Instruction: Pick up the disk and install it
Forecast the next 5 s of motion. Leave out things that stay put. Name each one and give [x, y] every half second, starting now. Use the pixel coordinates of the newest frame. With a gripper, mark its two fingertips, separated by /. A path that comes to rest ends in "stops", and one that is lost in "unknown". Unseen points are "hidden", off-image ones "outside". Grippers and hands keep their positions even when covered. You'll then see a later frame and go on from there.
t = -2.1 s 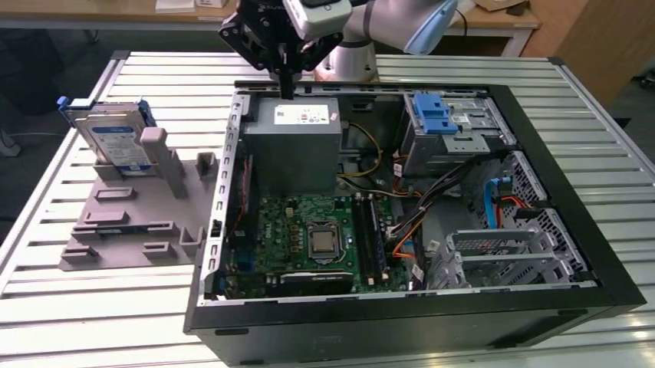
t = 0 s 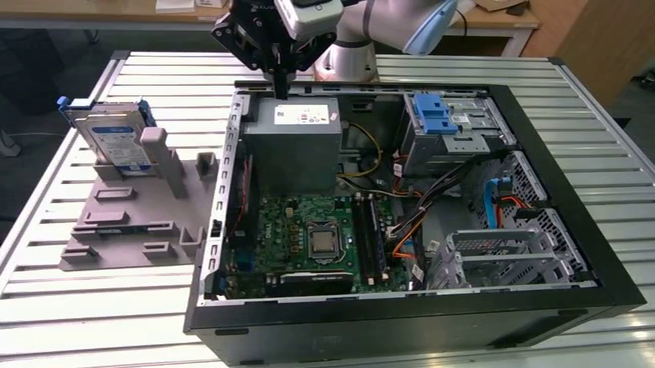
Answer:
black robot gripper: [278, 98]/[285, 98] [277, 98]/[284, 98] [277, 98]/[283, 98] [275, 98]/[282, 98] [274, 98]/[280, 98] [273, 98]/[279, 98] [271, 98]/[277, 98] [269, 98]/[275, 98] stops

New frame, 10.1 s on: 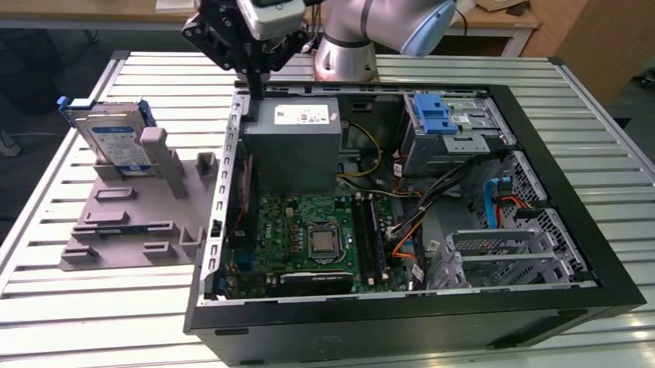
black robot gripper: [254, 98]/[260, 98] [252, 98]/[258, 98] [251, 98]/[257, 98] [250, 98]/[256, 98] [248, 98]/[254, 98] [247, 98]/[253, 98] [245, 98]/[251, 98] [243, 98]/[249, 98] [241, 98]/[247, 98] stops

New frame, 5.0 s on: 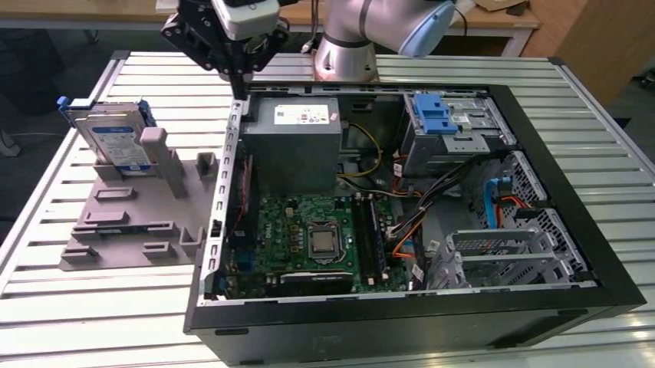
black robot gripper: [237, 98]/[244, 98] [236, 98]/[242, 98] [235, 98]/[241, 98] [232, 98]/[238, 98] [230, 99]/[236, 99] [228, 99]/[234, 99] [226, 99]/[233, 99] stops

